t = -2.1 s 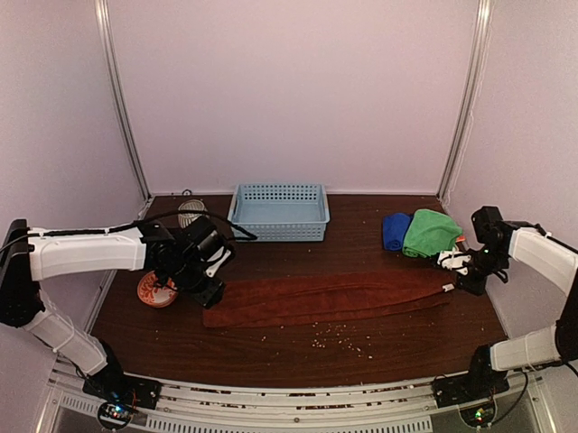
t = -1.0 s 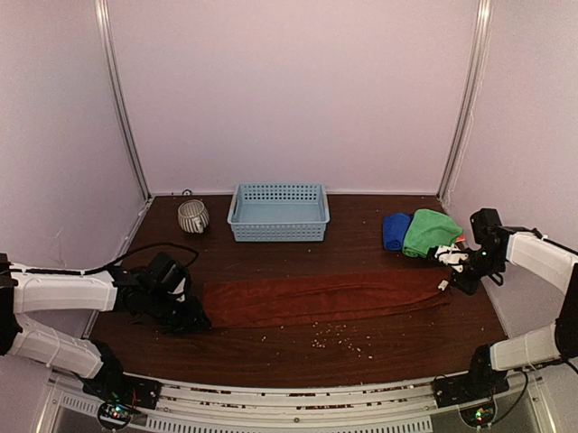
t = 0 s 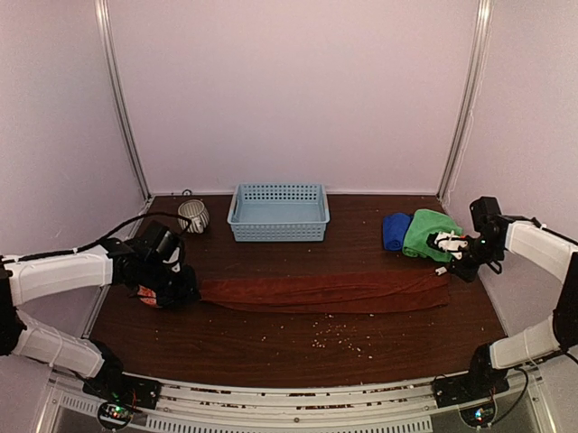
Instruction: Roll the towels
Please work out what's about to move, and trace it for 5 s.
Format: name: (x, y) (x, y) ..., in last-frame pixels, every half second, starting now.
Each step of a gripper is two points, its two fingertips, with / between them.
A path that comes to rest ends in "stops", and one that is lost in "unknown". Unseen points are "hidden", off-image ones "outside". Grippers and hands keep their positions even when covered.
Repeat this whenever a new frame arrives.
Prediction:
rust-red towel: (330, 292) (324, 295) (319, 297) (316, 298) (313, 301) (315, 304) (315, 304) (322, 299) (329, 293) stops
robot's left gripper: (199, 297)/(199, 297) (194, 311)/(194, 311) (195, 322)/(195, 322) (191, 321)/(191, 321) (186, 322)/(186, 322) (176, 323)/(188, 322) (201, 284)/(202, 284) (210, 294)/(210, 294) (223, 282)/(225, 283) (218, 268)/(226, 269) (214, 268)/(223, 269)
robot's right gripper: (450, 270)/(450, 269) (451, 266)/(451, 266) (447, 275)/(447, 275) (448, 287)/(448, 287) (454, 301)/(454, 300) (451, 312)/(452, 303) (429, 280)/(431, 277) (433, 284)/(435, 282) (445, 255)/(453, 249) (443, 273)/(455, 269) (445, 278)/(458, 275)

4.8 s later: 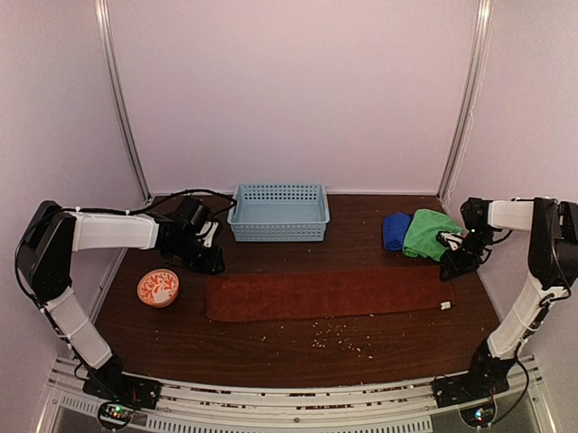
rust-red towel: (329, 293) (333, 293) (337, 293) (341, 293) (338, 292) (327, 293) (317, 292) (306, 293) (298, 295) (293, 296) (288, 297)
robot's left gripper: (215, 268)/(224, 269) (213, 269)/(222, 271) (212, 271)/(221, 272) (211, 273)/(221, 275) (209, 281)/(218, 283) (203, 286)/(213, 288) (205, 291)/(210, 292) (214, 298)/(219, 298) (220, 298)/(224, 298) stops
robot's right gripper: (441, 278)/(455, 275) (445, 283)/(456, 281) (443, 284)/(445, 283) (467, 268)/(468, 268) (425, 264)/(426, 264) (386, 264)/(386, 263) (338, 262)/(338, 262) (286, 277)/(287, 277) (254, 284)/(255, 284) (244, 295)/(245, 295) (231, 296)/(237, 299)

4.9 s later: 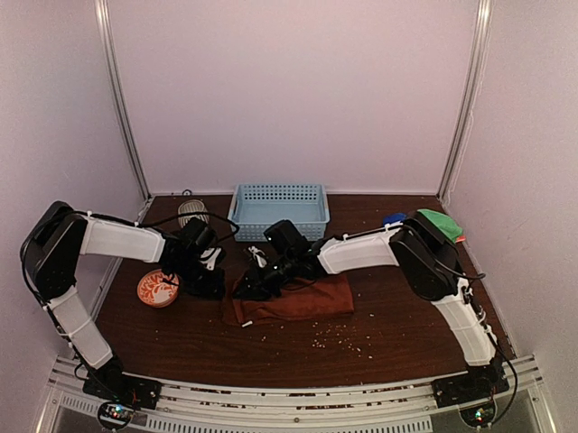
robot's left gripper: (222, 297)/(225, 297) (207, 292)/(211, 292) (248, 269)/(248, 269) (229, 289)/(229, 289) (227, 274)/(227, 274) (228, 284)/(228, 284) (230, 269)/(230, 269) (225, 282)/(229, 281) (229, 308)/(238, 307) (235, 305)/(235, 305) (225, 310)/(225, 310)
robot's right gripper: (233, 296)/(237, 298) (233, 293)/(241, 296) (292, 257)/(293, 257) (321, 283)/(321, 283) (322, 282)/(323, 282) (332, 277)/(335, 276) (345, 287)/(347, 285) (351, 292)/(353, 290) (344, 290)/(347, 287) (345, 295)/(348, 292) (349, 298)/(352, 295)

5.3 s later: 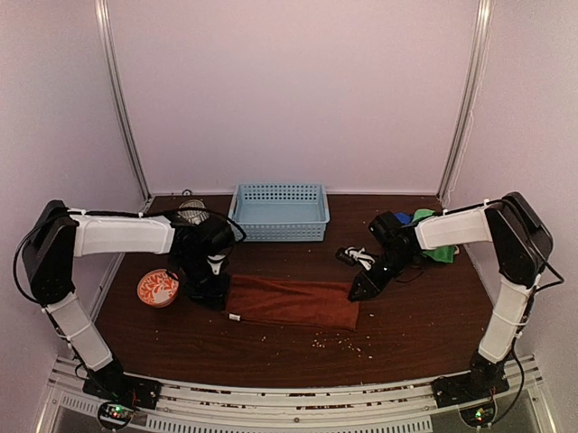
rust-red towel: (293, 301) (294, 302) (294, 303) (297, 306) (291, 315) (296, 314) (310, 311) (317, 310) (317, 310) (320, 307) (329, 300)
robot's left gripper: (216, 307)/(224, 308) (241, 286)/(241, 286) (243, 285)/(243, 285) (262, 273)/(262, 273) (262, 246)/(269, 248) (268, 269)/(268, 269) (315, 259)/(315, 259) (309, 248)/(316, 250) (294, 352)/(294, 352) (292, 354)/(296, 360) (310, 345)/(316, 366)
robot's right gripper: (350, 298)/(353, 295) (346, 275)/(349, 272) (350, 281)/(353, 278) (358, 314)/(360, 310) (351, 352)/(350, 345) (372, 308)/(374, 302) (382, 272)/(386, 266) (379, 272)/(383, 266) (336, 276)/(338, 273) (338, 282)/(340, 280) (343, 266)/(346, 261)

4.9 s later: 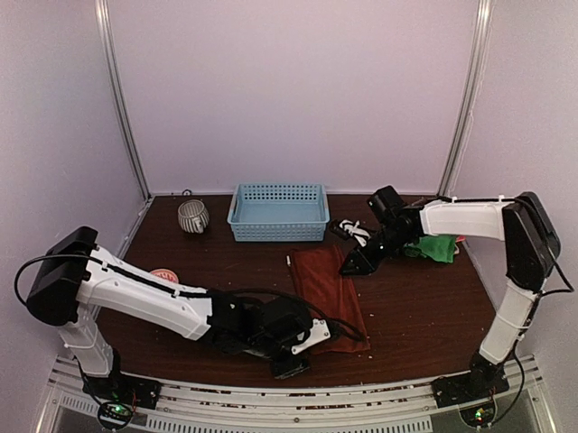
robot's left gripper: (303, 347)/(310, 366) (327, 338)/(330, 354) (326, 342)/(326, 342) (328, 343)/(328, 344) (326, 346)/(327, 347) (326, 345)/(328, 346) (310, 340)/(313, 346) (314, 312)/(318, 331) (334, 319)/(336, 340) (328, 333)/(329, 341) (328, 344)/(328, 344)
robot's right gripper: (341, 272)/(344, 268) (361, 267)/(365, 262) (382, 241)/(386, 234) (390, 314)/(388, 304) (353, 344)/(350, 326) (339, 350)/(337, 335) (344, 340)/(344, 339) (344, 338)/(344, 337) (346, 337)/(346, 337) (346, 340)/(346, 340) (351, 344)/(351, 344)

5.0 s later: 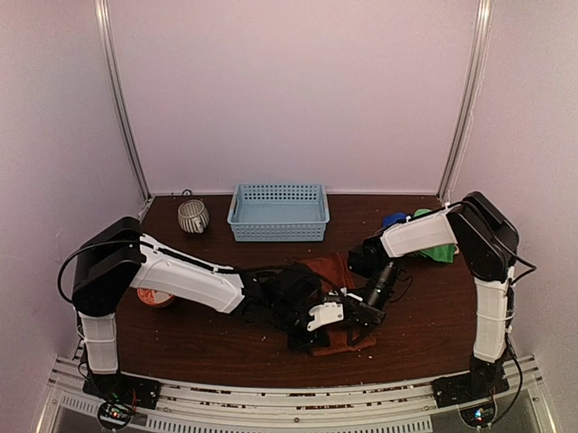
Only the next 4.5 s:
robot's left gripper: (328, 344)/(328, 344) (325, 341)/(325, 341) (313, 326)/(315, 342) (337, 341)/(336, 357) (339, 345)/(338, 348) (341, 344)/(341, 344) (341, 333)/(341, 333) (341, 332)/(342, 332) (340, 332)/(340, 332) (326, 338)/(327, 338)
robot's right gripper: (351, 344)/(351, 344) (349, 349)/(349, 349) (347, 346)/(347, 346) (347, 345)/(347, 346) (349, 343)/(349, 343) (381, 235)/(383, 228) (390, 269)/(388, 257) (361, 340)/(358, 318) (352, 337)/(352, 326) (344, 337)/(344, 335)

